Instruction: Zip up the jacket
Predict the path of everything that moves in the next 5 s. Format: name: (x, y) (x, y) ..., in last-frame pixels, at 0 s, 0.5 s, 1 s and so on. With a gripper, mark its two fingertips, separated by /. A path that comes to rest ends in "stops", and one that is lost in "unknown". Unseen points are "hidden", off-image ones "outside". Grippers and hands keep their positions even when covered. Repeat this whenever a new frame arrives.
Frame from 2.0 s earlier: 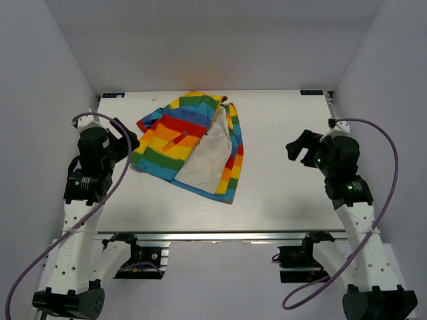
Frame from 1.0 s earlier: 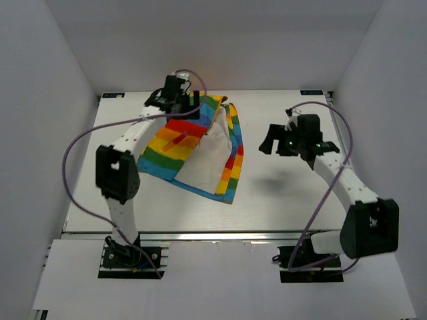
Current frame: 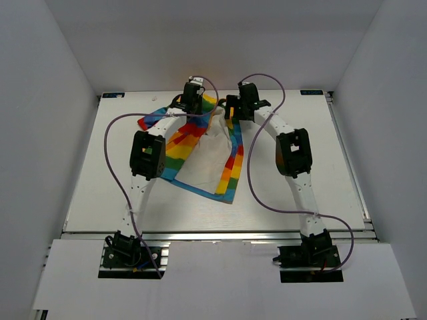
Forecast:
rainbow striped hooded jacket: (192, 147) (193, 147) (221, 111) (223, 152) (230, 152) (223, 147) (223, 147) (224, 146) (228, 145) (232, 144) (219, 152)
robot's left gripper: (196, 111)/(196, 111) (193, 99)/(193, 99) (188, 81)/(188, 81) (178, 91)/(178, 91) (197, 93)/(202, 92) (184, 116)/(202, 113) (180, 157)/(199, 156) (195, 173)/(198, 173) (194, 155)/(194, 155) (164, 140)/(164, 140) (145, 169)/(145, 169)
robot's right gripper: (226, 117)/(242, 118) (232, 114)/(232, 114) (277, 71)/(277, 71) (314, 77)/(314, 77) (270, 89)/(272, 89) (265, 121)/(285, 123) (270, 166)/(289, 172) (268, 191)/(285, 198) (273, 191)/(273, 191) (312, 151)/(312, 151) (308, 114)/(308, 114)

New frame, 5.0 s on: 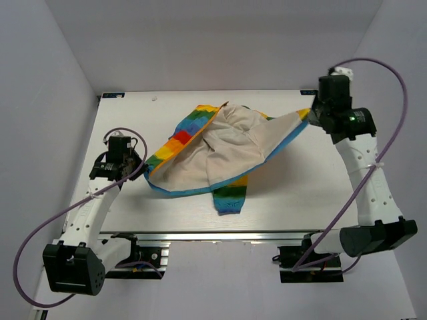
rainbow striped hooded jacket: (220, 152) (206, 159) (205, 160) (205, 161) (206, 159) (213, 148) (224, 127) (226, 103) (223, 85) (220, 101) (228, 158)
robot's left gripper: (145, 168)/(145, 168) (144, 177)/(144, 177) (147, 181)/(147, 181) (150, 182)/(150, 182) (153, 185)/(153, 185) (142, 105)/(142, 105) (127, 69)/(127, 69) (162, 28)/(162, 28) outside (175, 118)/(175, 118) (185, 188)/(194, 186)
robot's right gripper: (314, 116)/(314, 116) (189, 177)/(189, 177) (212, 176)/(228, 166) (232, 194)/(248, 191) (239, 188)/(239, 188) (275, 80)/(275, 80) (303, 74)/(303, 74) (285, 47)/(285, 47) outside (260, 148)/(260, 148) (260, 185)/(278, 188)

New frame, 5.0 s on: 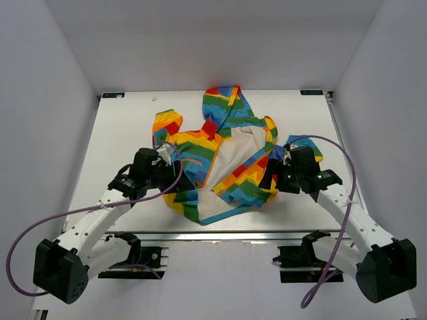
rainbow striped hooded jacket: (228, 160) (228, 161) (229, 161) (229, 161) (229, 161) (228, 161) (224, 159) (220, 157) stops
robot's left gripper: (185, 188)/(194, 186) (177, 146)/(195, 146) (185, 170)/(202, 168) (176, 222)/(195, 220) (203, 143)/(222, 142) (206, 144)/(220, 146) (203, 137)/(216, 136) (175, 141)/(193, 136) (165, 145)/(185, 140) (159, 151)/(178, 144) (153, 150)/(172, 142)
robot's right gripper: (260, 185)/(278, 188) (255, 176)/(273, 178) (247, 189)/(264, 191) (253, 177)/(272, 178) (272, 126)/(289, 133) (273, 134)/(273, 134) (251, 113)/(251, 113) (199, 125)/(215, 125) (213, 161)/(229, 157) (182, 186)/(195, 181) (188, 189)/(188, 189)

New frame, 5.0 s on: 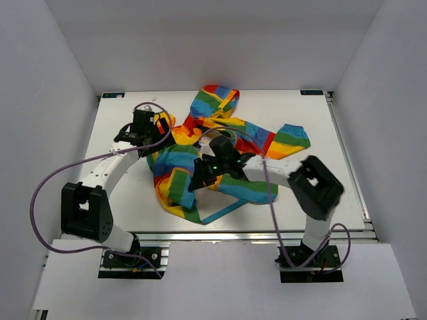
rainbow striped hooded jacket: (218, 155) (221, 163) (221, 163) (220, 162) (217, 143) (216, 140) (216, 141) (216, 142) (216, 142) (217, 148) (217, 149)
robot's left gripper: (153, 150)/(173, 142) (160, 157)/(178, 149) (181, 149)/(201, 146) (181, 167)/(200, 165) (179, 123)/(196, 120) (170, 120)/(188, 119) (162, 158)/(181, 152) (166, 174)/(183, 166) stops
robot's right gripper: (188, 189)/(188, 189) (239, 236)/(241, 236) (231, 196)/(249, 194) (244, 186)/(262, 188) (243, 171)/(261, 171) (227, 160)/(245, 155) (217, 174)/(230, 171) (221, 173)/(222, 173) (233, 169)/(234, 169) (243, 211)/(253, 207) (244, 203)/(259, 198)

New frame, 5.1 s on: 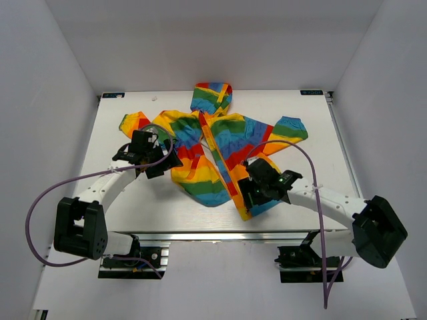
robot's left gripper: (164, 173)/(182, 165) (165, 173)/(182, 165) (166, 174)/(183, 166) (165, 173)/(183, 165) (164, 172)/(182, 165) (181, 172)/(199, 168) (181, 172)/(199, 168) (180, 172)/(199, 169) (190, 169)/(206, 169) (213, 178)/(222, 182) (223, 189)/(233, 193)
robot's right gripper: (245, 204)/(260, 199) (253, 210)/(267, 207) (251, 212)/(265, 208) (247, 215)/(260, 210) (234, 215)/(247, 210) (234, 209)/(249, 204) (233, 206)/(245, 202) (234, 204)/(234, 204) (228, 185)/(228, 185) (227, 178)/(227, 178) (226, 176)/(226, 176)

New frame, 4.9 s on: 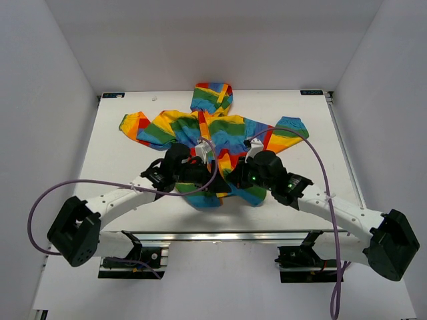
robot's left gripper: (222, 187)/(231, 190) (231, 202)/(239, 209) (219, 186)/(233, 190) (229, 184)/(229, 184) (225, 217)/(229, 219) (217, 189)/(232, 195) (223, 177)/(231, 178) (227, 183)/(233, 184) (233, 191)/(233, 191) (219, 219)/(224, 222) (208, 205)/(226, 212)
robot's right gripper: (227, 177)/(227, 177) (225, 175)/(225, 175) (227, 178)/(227, 178) (228, 178)/(228, 178) (231, 168)/(231, 168) (232, 169)/(232, 169) (230, 173)/(230, 173) (231, 172)/(231, 172) (233, 176)/(233, 176) (237, 160)/(237, 160) (239, 164)/(239, 164)

